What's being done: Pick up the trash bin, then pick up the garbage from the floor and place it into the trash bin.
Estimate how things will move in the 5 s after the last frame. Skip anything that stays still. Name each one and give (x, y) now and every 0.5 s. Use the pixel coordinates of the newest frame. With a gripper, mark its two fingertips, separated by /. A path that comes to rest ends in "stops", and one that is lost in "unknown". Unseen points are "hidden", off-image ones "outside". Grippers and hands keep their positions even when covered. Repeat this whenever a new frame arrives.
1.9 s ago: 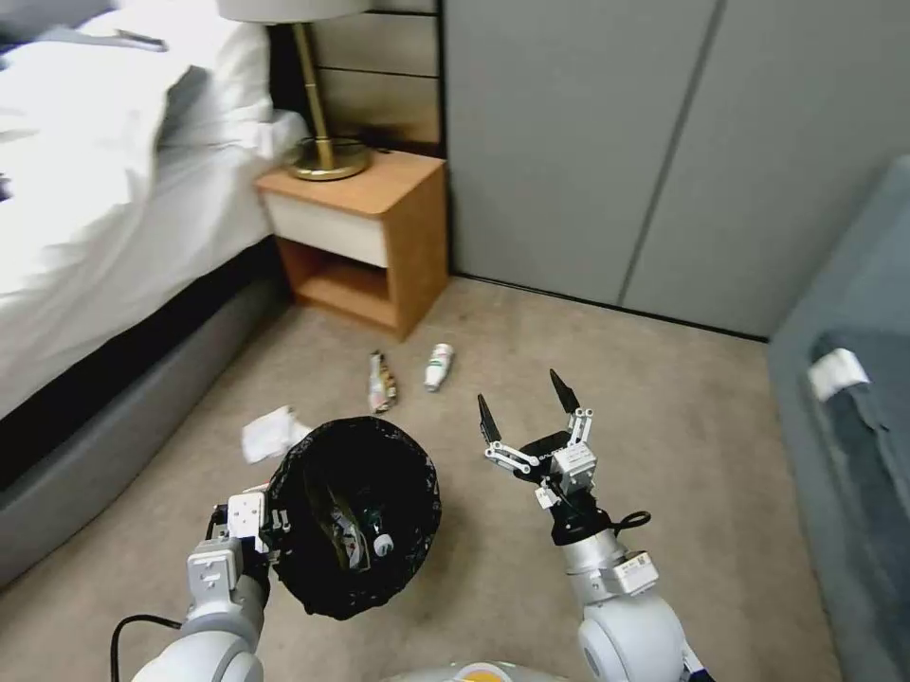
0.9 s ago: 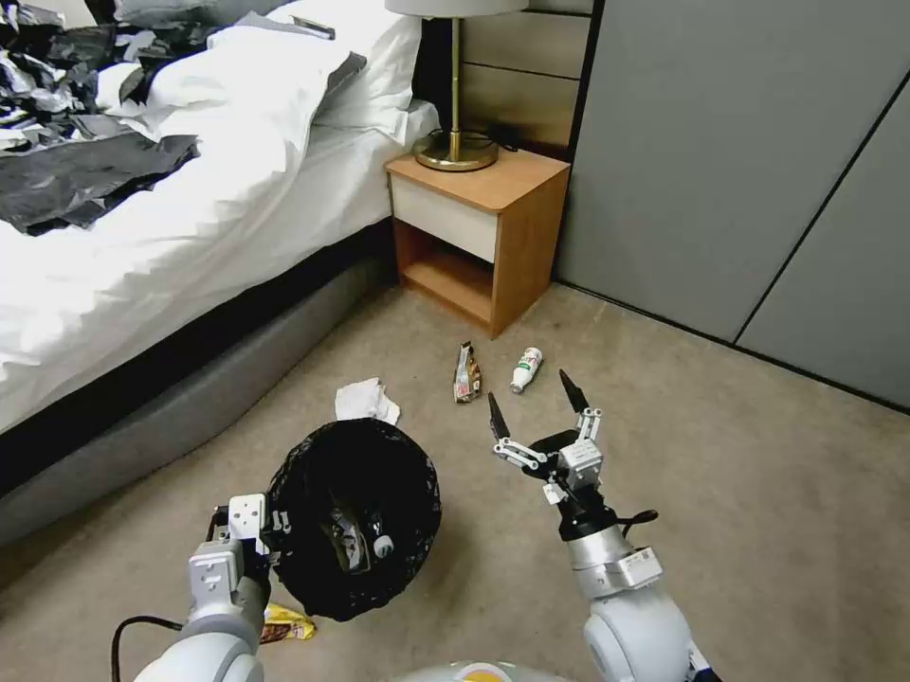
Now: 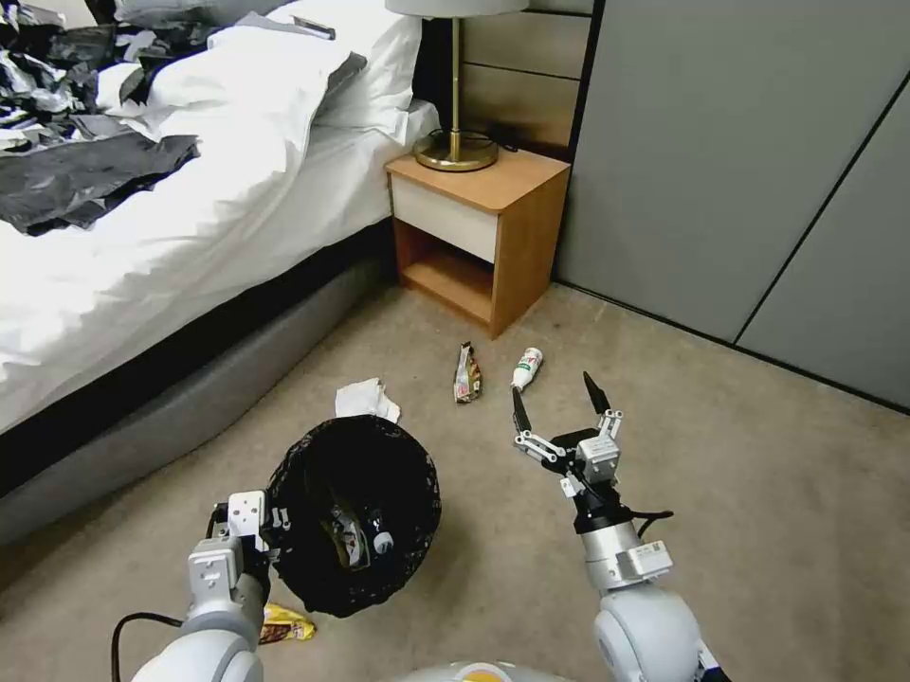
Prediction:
white bottle with green label: (526, 369) (530, 392) (536, 428) (537, 432) (538, 437) (539, 440) (539, 440) (539, 440) (540, 440) (544, 437) (548, 434)
brown and white snack wrapper: (466, 374) (468, 398) (469, 433) (470, 438) (470, 443) stops
robot's right gripper: (583, 376)/(515, 392) (587, 375)/(519, 391) (589, 374)/(520, 389) (589, 369)/(520, 385) (598, 355)/(533, 363) (582, 381)/(530, 381) (578, 415)/(532, 415) (577, 431)/(533, 430) (562, 432)/(518, 434) (564, 443)/(529, 444) (554, 442)/(538, 442)

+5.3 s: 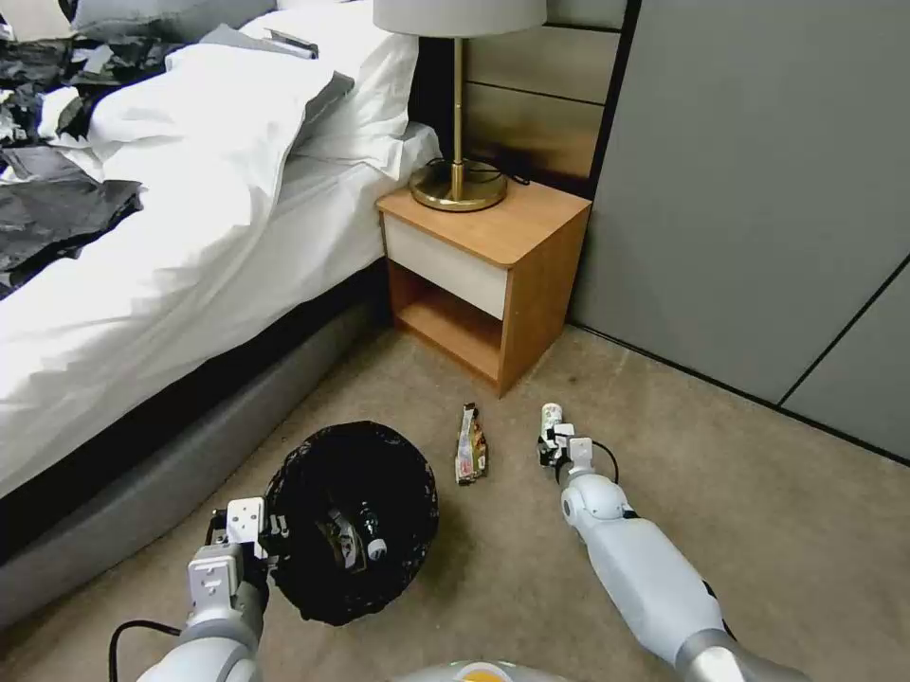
white bottle with green label: (550, 432) (477, 435) (381, 443) (364, 492) (364, 523) (365, 521) (363, 525) stops
robot's right gripper: (558, 437)/(541, 437) (531, 354)/(512, 357) (399, 428)/(379, 449) (372, 493)/(355, 516) (388, 483)/(352, 530) (393, 461)/(344, 524) (456, 350)/(384, 396) (531, 392)/(457, 418) (545, 379)/(474, 401) (548, 329)/(485, 339) (513, 365)/(464, 369)

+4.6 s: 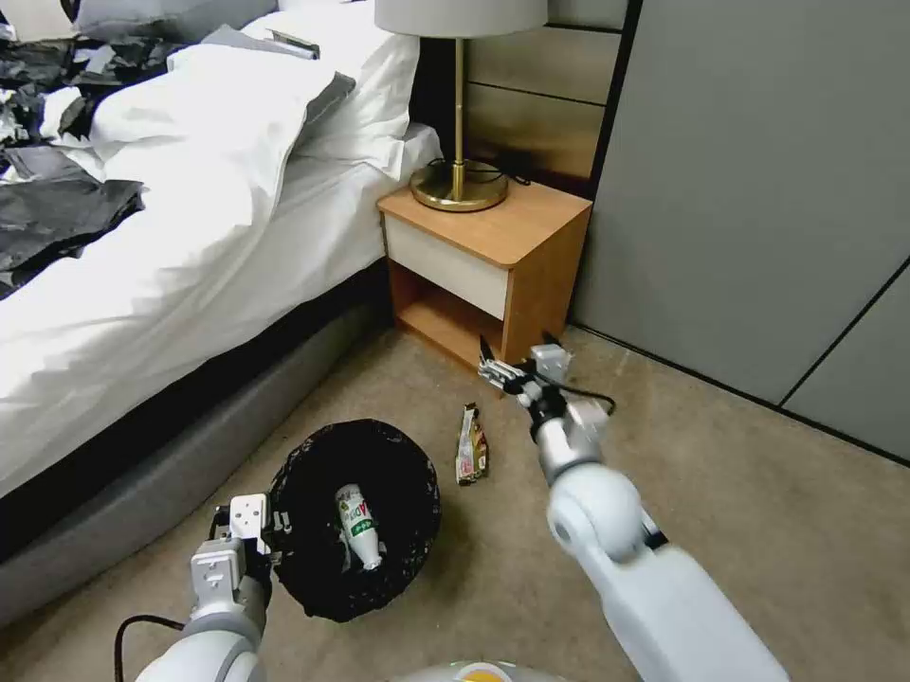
brown and white snack wrapper: (471, 446) (471, 446) (471, 446) (471, 446) (471, 446) (471, 446) (471, 446) (470, 445) (470, 443) (465, 417) (403, 368)
robot's left gripper: (278, 494)/(278, 494) (278, 498)/(279, 498) (278, 501)/(278, 501) (279, 504)/(279, 504) (279, 512)/(279, 512) (283, 514)/(283, 514) stops
robot's right gripper: (540, 332)/(482, 337) (510, 369)/(463, 373) (509, 382)/(466, 390) (495, 403)/(454, 413) (486, 420)/(446, 431) (486, 424)/(447, 440) (484, 429)/(447, 446) (471, 446)/(452, 453) (472, 459)/(472, 459) (481, 442)/(481, 442) (412, 368)/(412, 368)

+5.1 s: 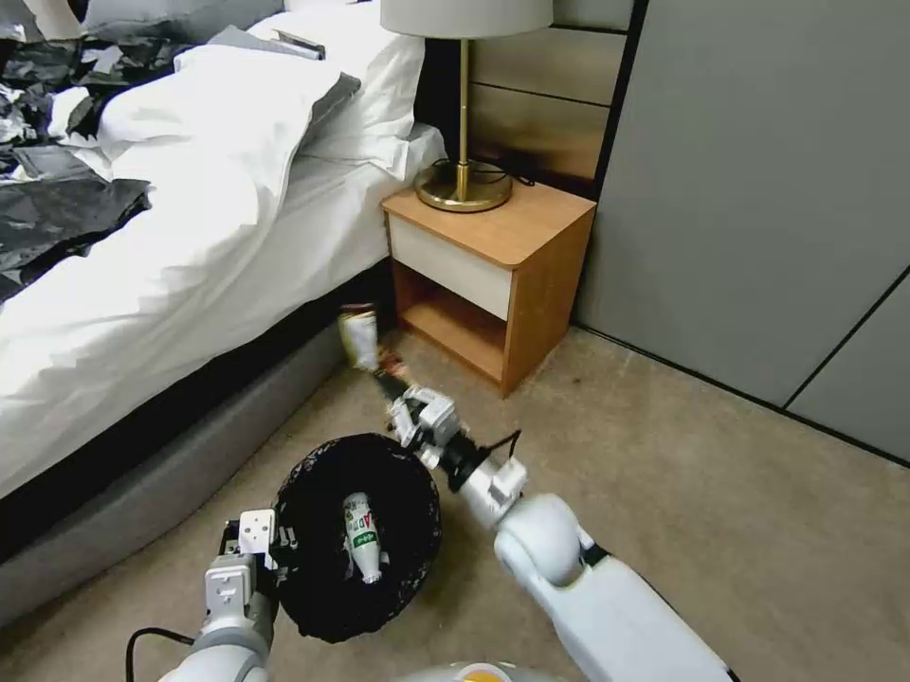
brown and white snack wrapper: (378, 362) (357, 482) (368, 513) (362, 536) (355, 560) (351, 558) (348, 557) stops
crushed red paper cup: hidden hidden hidden hidden hidden hidden hidden (394, 473) (425, 473) (476, 474) (528, 475)
robot's left gripper: (284, 517)/(284, 517) (285, 512)/(286, 512) (285, 508)/(286, 508) (286, 506)/(286, 506) (286, 505)/(286, 505) (284, 507)/(284, 507) (278, 508)/(279, 508) stops
robot's right gripper: (378, 371)/(378, 371) (354, 494)/(354, 495) (368, 525)/(367, 525) (380, 528)/(355, 564) (399, 502)/(349, 572) (420, 409)/(359, 468) (509, 404)/(441, 432) (530, 407)/(463, 430) (536, 398)/(470, 421) (536, 395)/(470, 419) (543, 391)/(478, 413)

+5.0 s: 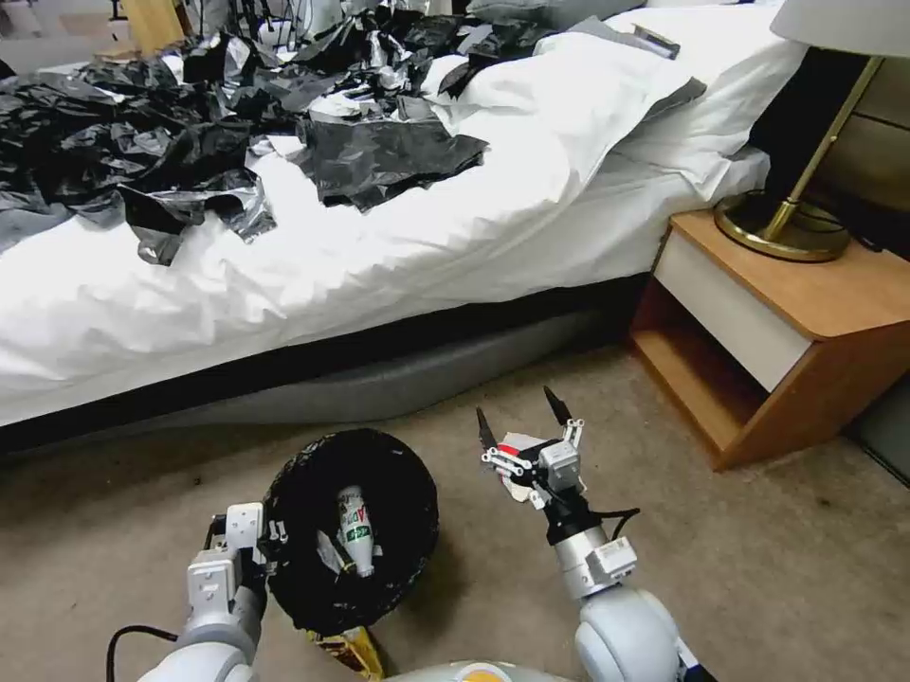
crushed red paper cup: (528, 475) (528, 475) (528, 475) (528, 475) (528, 475) (528, 474) (531, 469) (516, 439) (438, 382) (374, 473) (384, 490)
robot's right gripper: (543, 391)/(478, 413) (544, 382)/(491, 408) (516, 403)/(477, 435) (531, 437)/(497, 468) (546, 448)/(512, 477) (534, 461)/(518, 474) (526, 476)/(526, 476) (518, 434)/(518, 434) (435, 375)/(435, 375) (370, 489)/(369, 489) (378, 508)/(372, 516)

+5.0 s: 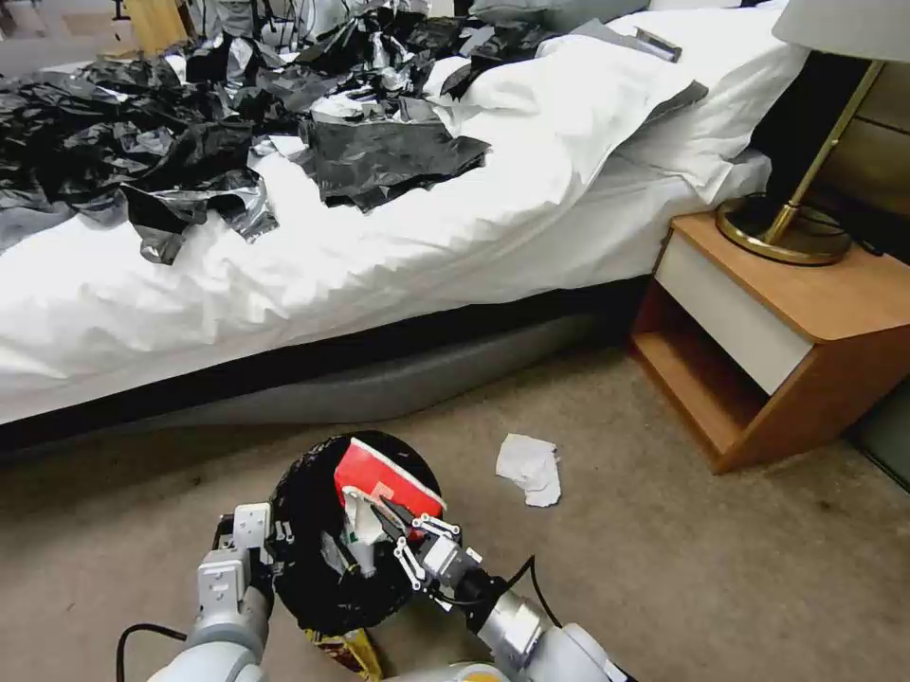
crushed red paper cup: (384, 490) (387, 517) (390, 536) stops
robot's right gripper: (378, 508)/(372, 516) (396, 492)/(361, 534) (400, 470)/(346, 532) (480, 382)/(413, 413) (546, 411)/(480, 433) (563, 403)/(498, 419) (569, 399)/(505, 414) (571, 395)/(506, 410) (569, 396)/(506, 413) (576, 442)/(524, 450) (563, 456)/(517, 462)

